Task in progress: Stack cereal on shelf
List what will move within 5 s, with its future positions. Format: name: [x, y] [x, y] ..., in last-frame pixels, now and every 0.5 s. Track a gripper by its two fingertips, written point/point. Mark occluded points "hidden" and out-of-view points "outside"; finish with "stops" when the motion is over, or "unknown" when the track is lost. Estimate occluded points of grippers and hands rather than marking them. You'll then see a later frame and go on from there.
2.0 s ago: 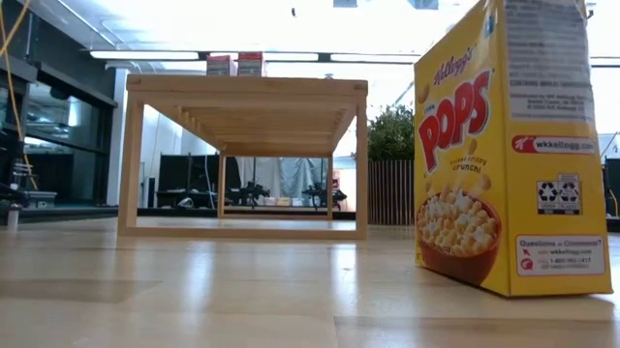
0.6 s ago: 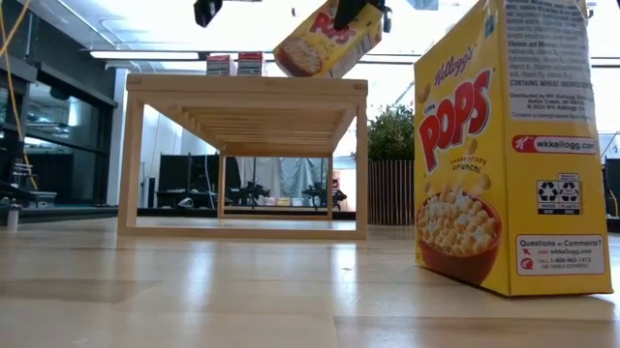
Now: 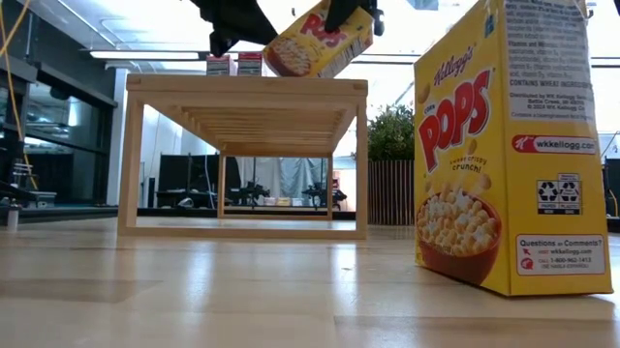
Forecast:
yellow Corn Pops cereal box: [319, 39] [306, 38] [298, 40] [294, 43] [294, 43] [294, 43] [294, 42] [293, 36] [270, 16] [230, 18] [222, 47]
robot's left gripper: [278, 43]/[278, 43] [272, 57]/[272, 57] [259, 70]/[259, 70] [218, 43]/[218, 43] outside outside outside outside outside outside outside
robot's right gripper: [328, 42]/[333, 55] [321, 39]/[328, 57] [309, 30]/[318, 54] [357, 54]/[358, 74] [346, 19]/[352, 53] [320, 42]/[327, 68] [301, 46]/[309, 71] [294, 42]/[301, 66] outside/[275, 5] [212, 5]/[232, 14] [206, 61]/[226, 68]

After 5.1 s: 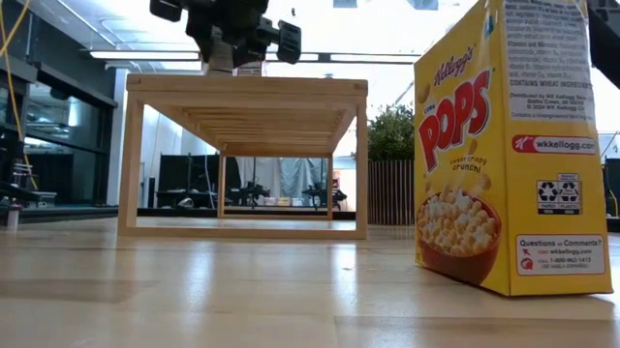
yellow Corn Pops cereal box: [220, 53] [212, 60] [204, 60] stops
robot's left gripper: outside outside outside outside outside outside outside [170, 40]/[170, 40] [171, 60]/[171, 60] [181, 77]/[181, 77] [184, 86]/[184, 86]
robot's right gripper: [210, 67]/[229, 74] [202, 76]/[221, 85] [196, 79]/[217, 87] [194, 78]/[226, 89] [227, 75]/[258, 81] [299, 88]/[312, 84] [343, 57]/[344, 58] [269, 50]/[269, 50] [250, 70]/[250, 70] [247, 65]/[247, 65] [238, 66]/[238, 66]

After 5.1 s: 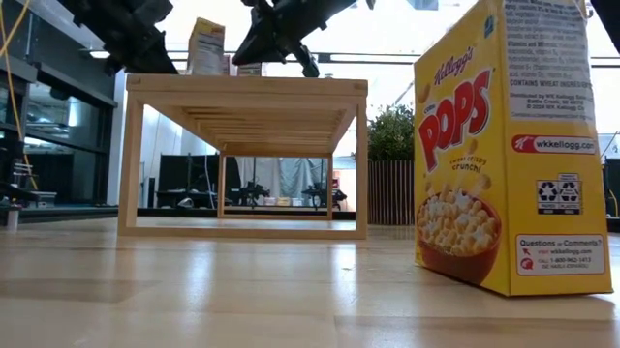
yellow Corn Pops cereal box: [510, 145] [510, 145] [510, 145] [510, 145] [510, 145] [510, 145] [510, 145] [510, 145] [510, 145] [510, 145] [515, 113]
robot's left gripper: [184, 87]/[184, 87] [196, 79]/[196, 79] [177, 72]/[177, 72] [182, 56]/[182, 56] [182, 63]/[182, 63] [153, 33]/[153, 33] stops
robot's right gripper: [236, 67]/[236, 67] [228, 64]/[228, 64] [243, 78]/[243, 78] [241, 59]/[241, 59] [250, 67]/[250, 67] [429, 31]/[430, 33] outside outside/[549, 4] [432, 86]/[540, 105] [455, 190]/[577, 190] [483, 176]/[547, 176]

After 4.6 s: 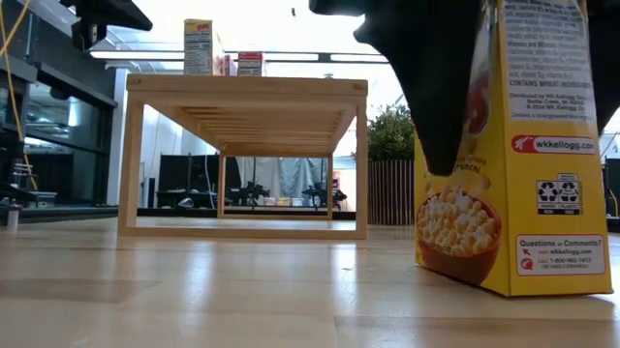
yellow Corn Pops cereal box: [510, 145] [516, 105] hidden [293, 19] [301, 32] [307, 47] [297, 56] stops
robot's left gripper: [152, 29]/[152, 29] [153, 29]/[153, 29] [154, 29]/[154, 29] [162, 14]/[162, 14] [165, 7]/[165, 7] stops
robot's right gripper: [452, 193]/[571, 193] [493, 152]/[540, 153] outside [287, 8]/[300, 23] [304, 26]/[307, 35] [312, 58]/[314, 66] [293, 46]/[298, 59] [297, 30]/[303, 47] [335, 14]/[339, 35] [340, 72]/[344, 80] [320, 95]/[320, 96]

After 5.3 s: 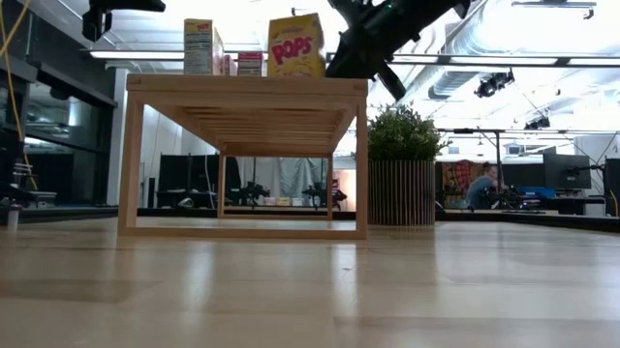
yellow Corn Pops cereal box: [203, 60] [203, 60] [203, 60] [203, 60] [203, 60] [203, 60] [203, 60] [199, 60] [192, 60] [184, 60] [186, 60]
yellow Corn Pops cereal box: [295, 55] [295, 52] [293, 51] [294, 51] [293, 52] [284, 51] [275, 52] [253, 52] [245, 52] stops
wooden slatted shelf: [246, 155] [246, 155] [246, 155] [246, 155] [246, 155] [246, 155] [244, 155] [235, 155] [230, 155] stops
robot's left gripper: [166, 10]/[166, 10] [164, 6]/[164, 6] outside outside [276, 43]/[276, 43] [261, 32]/[261, 32] outside outside outside outside outside
robot's right gripper: [319, 93]/[319, 93] [317, 84]/[317, 84] [309, 68]/[309, 68] [310, 69]/[310, 69] [309, 70]/[309, 70] [302, 83]/[302, 83] [294, 89]/[294, 89] [279, 90]/[279, 90] [264, 83]/[264, 83] [281, 84]/[281, 84] [263, 49]/[263, 49]

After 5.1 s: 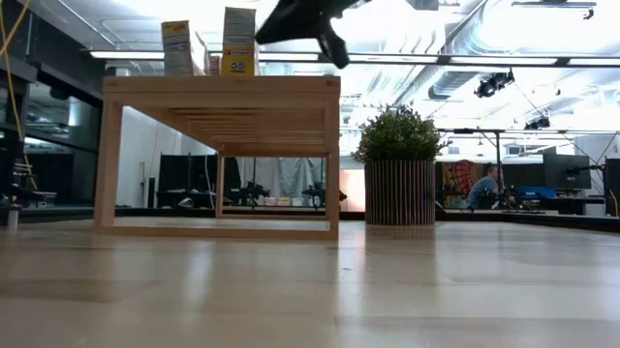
robot's right gripper: [258, 48]/[258, 48] [239, 64]/[239, 64] [231, 65]/[231, 65] [224, 51]/[224, 51] [267, 79]/[267, 79] [265, 78]/[265, 78] [252, 77]/[252, 77] [256, 81]/[256, 81] [258, 71]/[258, 71] [260, 73]/[260, 73] [257, 68]/[257, 68]

